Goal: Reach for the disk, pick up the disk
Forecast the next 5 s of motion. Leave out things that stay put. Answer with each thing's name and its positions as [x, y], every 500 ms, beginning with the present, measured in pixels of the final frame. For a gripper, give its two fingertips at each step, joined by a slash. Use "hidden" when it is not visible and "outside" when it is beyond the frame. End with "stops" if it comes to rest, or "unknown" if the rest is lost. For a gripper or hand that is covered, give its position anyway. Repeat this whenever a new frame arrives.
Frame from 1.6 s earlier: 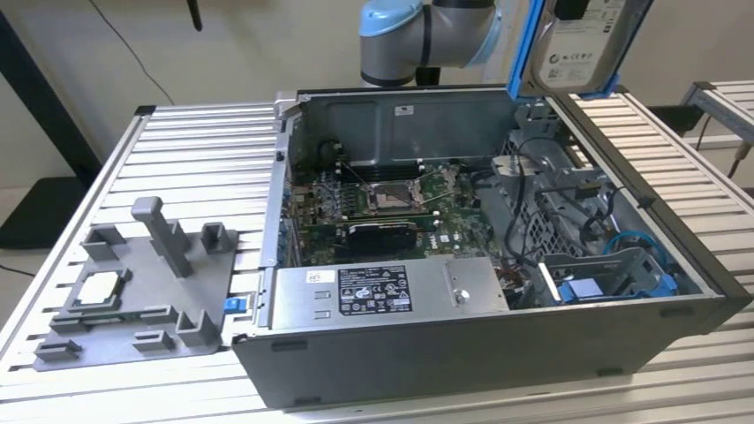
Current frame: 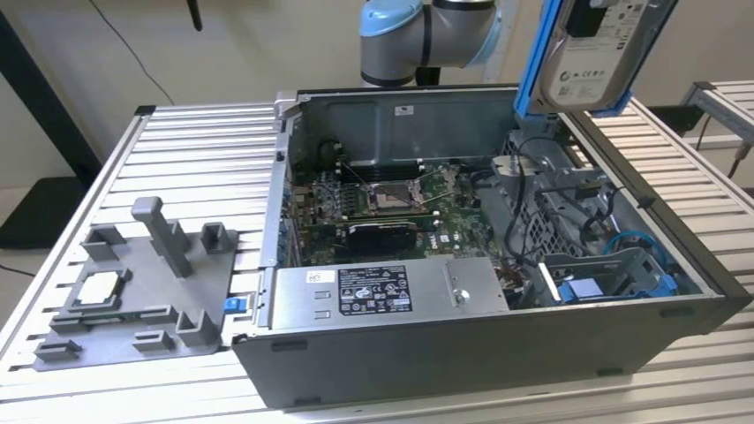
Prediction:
hard disk in blue caddy: [598, 24] [602, 29] [605, 34] [611, 42] [617, 50] [624, 59] [630, 67] [644, 80] [654, 91] [663, 102] [667, 114]
gripper: [570, 38]/[570, 38] [573, 44]/[573, 44] [575, 49]/[575, 49] [576, 55]/[576, 55] [580, 63]/[580, 63] [590, 72]/[590, 72] [599, 82]/[599, 82] [612, 93]/[612, 93] [624, 105]/[624, 105] [632, 117]/[632, 117] [635, 129]/[635, 129]

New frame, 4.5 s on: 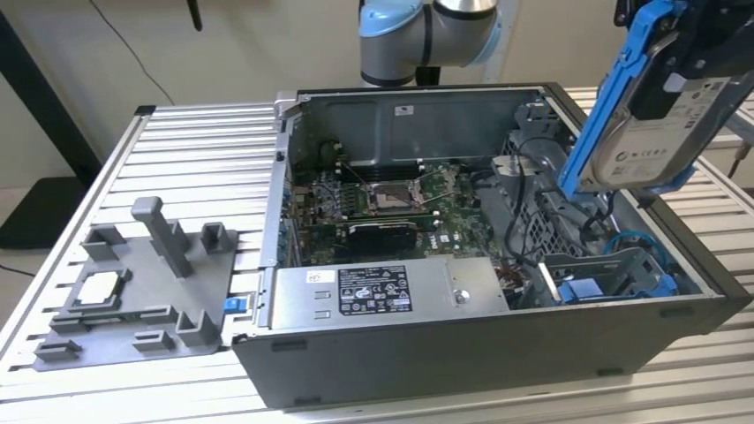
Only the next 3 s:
hard disk in blue caddy: [663, 102] [667, 114] [671, 128] [675, 144] [679, 160] [683, 172] [686, 183]
gripper: [632, 117]/[632, 117] [635, 129]/[635, 129] [636, 143]/[636, 143] [639, 159]/[639, 159] [644, 175]/[644, 175] [648, 190]/[648, 190] [648, 197]/[648, 197]

